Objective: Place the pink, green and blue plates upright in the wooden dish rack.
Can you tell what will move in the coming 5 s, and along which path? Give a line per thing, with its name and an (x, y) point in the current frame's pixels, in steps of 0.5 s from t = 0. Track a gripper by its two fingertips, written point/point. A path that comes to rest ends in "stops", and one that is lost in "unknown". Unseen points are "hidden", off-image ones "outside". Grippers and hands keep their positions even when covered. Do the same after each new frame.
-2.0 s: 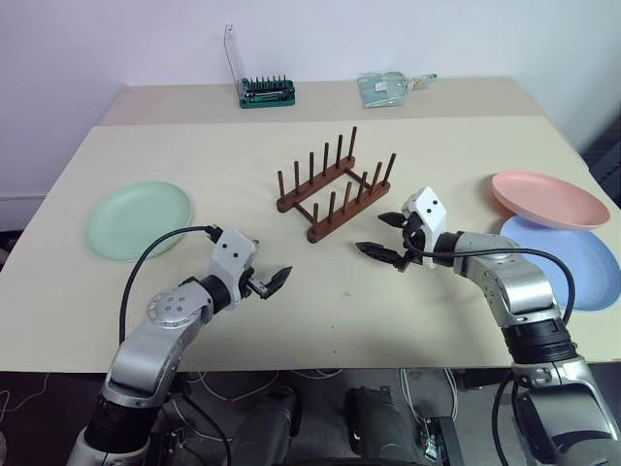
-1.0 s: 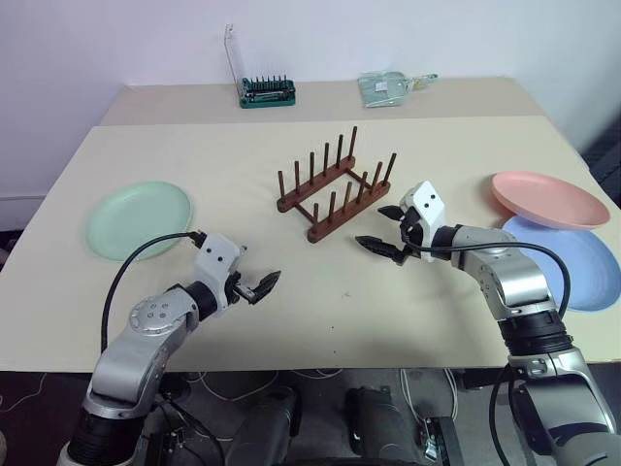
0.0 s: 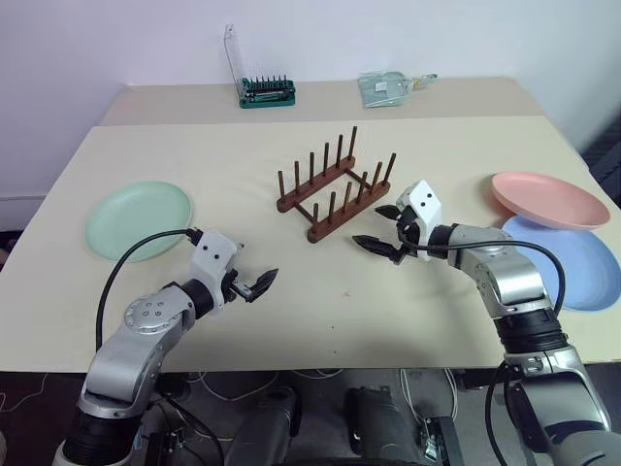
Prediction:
wooden dish rack: (336, 189) (336, 189) (336, 189) (336, 189) (337, 189) (363, 205) (390, 220) (394, 226) (399, 227) (390, 211) (381, 192)
left gripper: (278, 268)/(244, 245) (278, 265)/(243, 243) (291, 264)/(257, 241) (304, 255)/(273, 232) (327, 247)/(297, 223) (339, 255)/(320, 235) (349, 261)/(340, 243) (342, 271)/(332, 236) (352, 288)/(349, 280) (355, 253)/(350, 248) (338, 236)/(334, 231)
right gripper: (351, 237)/(375, 209) (353, 237)/(376, 209) (360, 240)/(384, 211) (367, 240)/(392, 211) (372, 246)/(397, 216) (399, 265)/(425, 235) (430, 288)/(458, 260) (436, 283)/(464, 257) (434, 266)/(441, 262) (426, 245)/(432, 241) (431, 221)/(436, 216)

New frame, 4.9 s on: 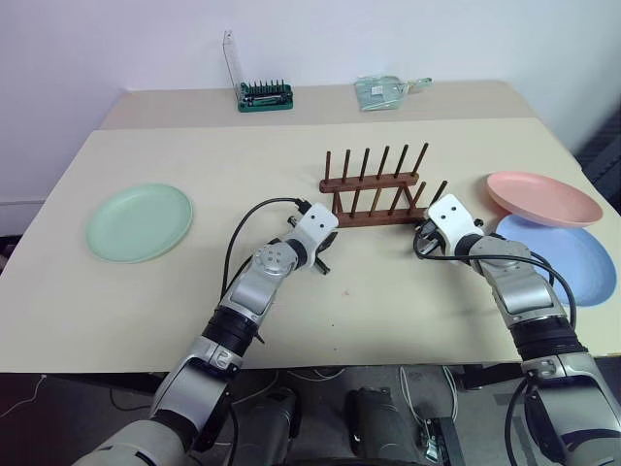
pink plate: (544, 199) (548, 199) (548, 198) (541, 152) (471, 124) (458, 95) (464, 117) (456, 153) (434, 153) (444, 156) (447, 157)
blue plate: (555, 259) (559, 261) (557, 260) (555, 256) (565, 262) (570, 264) (570, 264) (572, 266) (553, 258) (561, 263) (564, 265)
left gripper: (338, 232)/(334, 228) (341, 249)/(336, 245) (367, 262)/(363, 255) (355, 262)/(351, 255) (340, 247)/(336, 240) (337, 244)/(332, 237) (339, 247)/(335, 240) (340, 244)/(335, 237) (157, 203)/(151, 200) (114, 250)/(106, 247) (121, 264)/(113, 260)
right gripper: (416, 225)/(422, 220) (488, 205)/(494, 200) (517, 218)/(522, 210) (512, 181)/(517, 173) (465, 131)/(471, 126) (464, 86)/(471, 82) (472, 99)/(479, 96) (478, 108)/(487, 107) (375, 179)/(387, 141) (323, 246)/(331, 206) (318, 266)/(325, 228)

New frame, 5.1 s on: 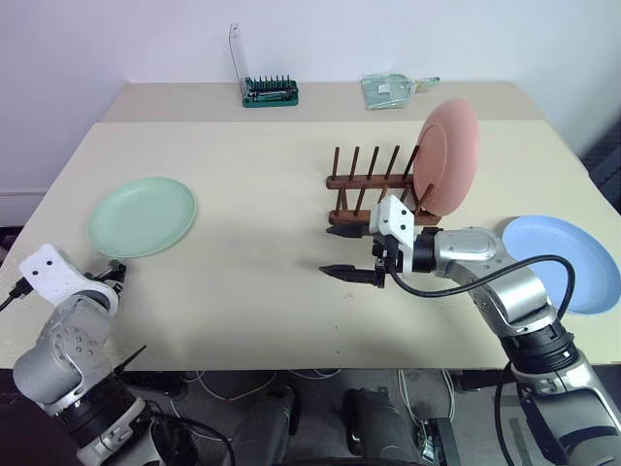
wooden dish rack: (386, 192) (386, 192) (386, 192) (380, 191) (372, 190) (372, 190) (372, 190) (372, 190) (375, 191) stops
pink plate: (447, 157) (447, 157) (447, 157) (440, 155) (430, 152) (430, 152) (430, 152) (431, 153) (434, 154) stops
green plate: (143, 217) (146, 217) (150, 217) (208, 176) (281, 121) (297, 109) (351, 81) (378, 100) (384, 121) (391, 142) (394, 154)
blue plate: (564, 265) (564, 265) (564, 265) (557, 260) (547, 254) (547, 254) (546, 254) (548, 255) (552, 257) stops
left gripper: (122, 264)/(115, 260) (122, 257)/(116, 251) (117, 250)/(111, 243) (165, 193)/(160, 185) (229, 122)/(225, 114) (207, 108)/(196, 106) (141, 93)/(106, 105) (311, 253)/(291, 232) (321, 257)/(302, 234) (331, 261)/(313, 237) (343, 268)/(326, 242)
right gripper: (318, 268)/(325, 230) (318, 266)/(325, 229) (316, 264)/(323, 227) (299, 238)/(305, 194) (278, 200)/(281, 156) (291, 172)/(290, 164) (332, 123)/(341, 116) (378, 91)/(387, 87) (419, 112)/(440, 98) (460, 133)/(492, 109) (495, 195)/(525, 169)

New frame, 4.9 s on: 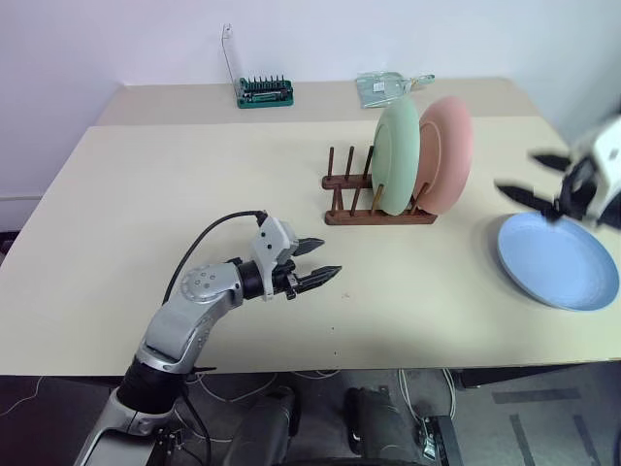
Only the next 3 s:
wooden dish rack: (380, 191) (372, 190) (370, 190) (366, 189) stops
pink plate: (441, 155) (430, 153) (427, 152) (424, 150) stops
green plate: (396, 154) (385, 153) (382, 152) (378, 151) stops
blue plate: (558, 261) (549, 236) (528, 140) (374, 48) (333, 103) (328, 138) (330, 152)
left gripper: (343, 267)/(325, 241) (344, 271)/(327, 245) (333, 260)/(315, 236) (289, 223)/(266, 207) (280, 233)/(257, 217) (282, 240)/(259, 222) (286, 242)/(264, 225)
right gripper: (494, 184)/(529, 155) (499, 238)/(509, 225) (486, 148)/(496, 141) (361, 33)/(385, 30) (324, 74)/(335, 71) (311, 89)/(320, 86) (315, 82)/(350, 70)

